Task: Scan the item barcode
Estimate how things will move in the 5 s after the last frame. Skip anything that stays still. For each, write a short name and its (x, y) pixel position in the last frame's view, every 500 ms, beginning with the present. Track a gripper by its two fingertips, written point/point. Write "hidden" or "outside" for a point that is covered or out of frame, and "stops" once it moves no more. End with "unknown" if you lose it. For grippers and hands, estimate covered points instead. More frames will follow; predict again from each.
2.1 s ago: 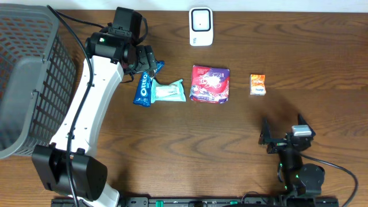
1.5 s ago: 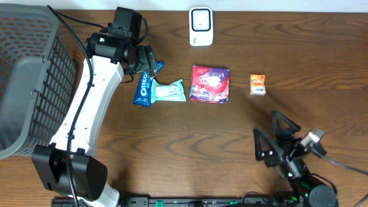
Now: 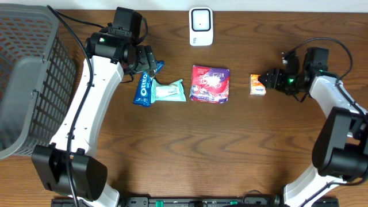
small orange tissue pack: (258, 85) (256, 85) (255, 88) (254, 91) (254, 91) (254, 92) (251, 91) (240, 83) (245, 89) (249, 93) (252, 95)
right gripper: (260, 80)/(260, 77) (257, 86)/(257, 84) (265, 90)/(261, 85) (275, 94)/(266, 85) (260, 75)/(257, 73) (244, 84)/(264, 86) (243, 89)/(260, 91) (240, 80)/(242, 78) (247, 86)/(246, 84) (258, 92)/(255, 88) (264, 95)/(259, 90)

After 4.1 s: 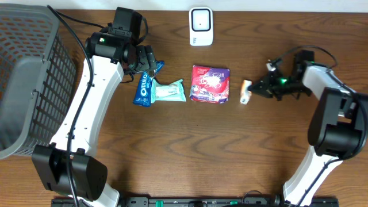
small orange tissue pack: (246, 92) (250, 94) (251, 95) (245, 94) (235, 86) (222, 77) (209, 62) (219, 35) (213, 25) (206, 24) (214, 26)
right gripper: (249, 90)/(248, 87) (260, 93)/(256, 88) (261, 95)/(257, 91) (247, 94)/(246, 92) (238, 87)/(237, 85) (224, 79)/(224, 76) (211, 63)/(211, 61) (219, 39)/(220, 35) (213, 28)/(214, 24) (207, 26)/(207, 22) (214, 28)/(213, 25)

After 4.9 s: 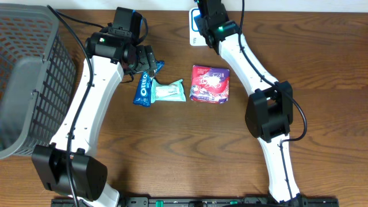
small orange tissue pack: (201, 23) (264, 38) (326, 53) (351, 59) stops
red and purple packet: (210, 84) (210, 84) (210, 84) (210, 84) (210, 84) (210, 84) (209, 85) (210, 76) (249, 63) (260, 62) (242, 71)
right gripper: (202, 25)/(202, 22) (261, 38)/(254, 36) (319, 52)/(305, 49) (312, 61)/(294, 55) (267, 69)/(247, 60) (239, 78)/(214, 77) (217, 87)/(215, 87) (220, 78)/(218, 76) (247, 64)/(245, 63) (251, 66)/(248, 65) (232, 69)/(224, 71)

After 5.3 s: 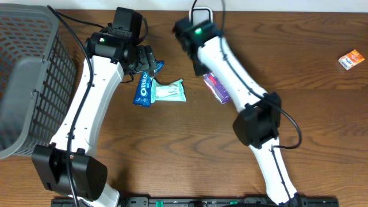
red and purple packet: (227, 80) (227, 80) (225, 80) (237, 77) (269, 59) (240, 67) (221, 80) (221, 80) (218, 82) (209, 29) (194, 18)
right gripper: (216, 66)/(200, 74) (260, 50)/(237, 50) (245, 70)/(235, 68) (244, 75)/(242, 73) (260, 59)/(258, 59) (229, 71)/(227, 72) (233, 56)/(211, 56) (244, 77)/(227, 71) (223, 85)/(221, 83) (216, 36)/(214, 33) (201, 25)/(199, 22)

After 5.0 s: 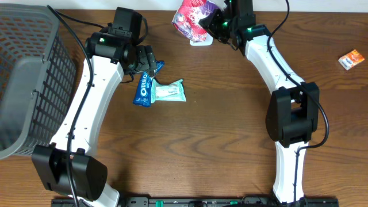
red and purple packet: (194, 18) (237, 22) (320, 56) (331, 74) (333, 76) stops
mint green wipes pack: (168, 91) (168, 91) (168, 91) (168, 91) (168, 91) (168, 91) (168, 91) (166, 91) (177, 86) (215, 87) (236, 91)
right gripper: (201, 25)/(199, 22) (244, 30)/(243, 28) (327, 64)/(326, 62) (339, 70)/(337, 68) (298, 64)/(288, 56) (234, 67)/(221, 62) (191, 82)/(180, 78) (175, 93)/(171, 90) (188, 92)/(187, 89) (227, 89)/(220, 83) (241, 90)/(226, 86)

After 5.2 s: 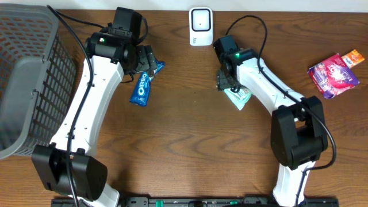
mint green wipes pack: (236, 91) (236, 91) (236, 91) (236, 90) (261, 87) (240, 90) (240, 91) (241, 93) (242, 95) stops
right gripper: (236, 90)/(220, 89) (249, 82)/(239, 79) (237, 89)/(233, 86) (236, 89)/(235, 87) (258, 87)/(255, 86) (233, 92)/(221, 102) (238, 82)/(223, 89) (249, 86)/(230, 84) (253, 95)/(232, 94) (257, 93)/(239, 92) (257, 109)/(239, 107)

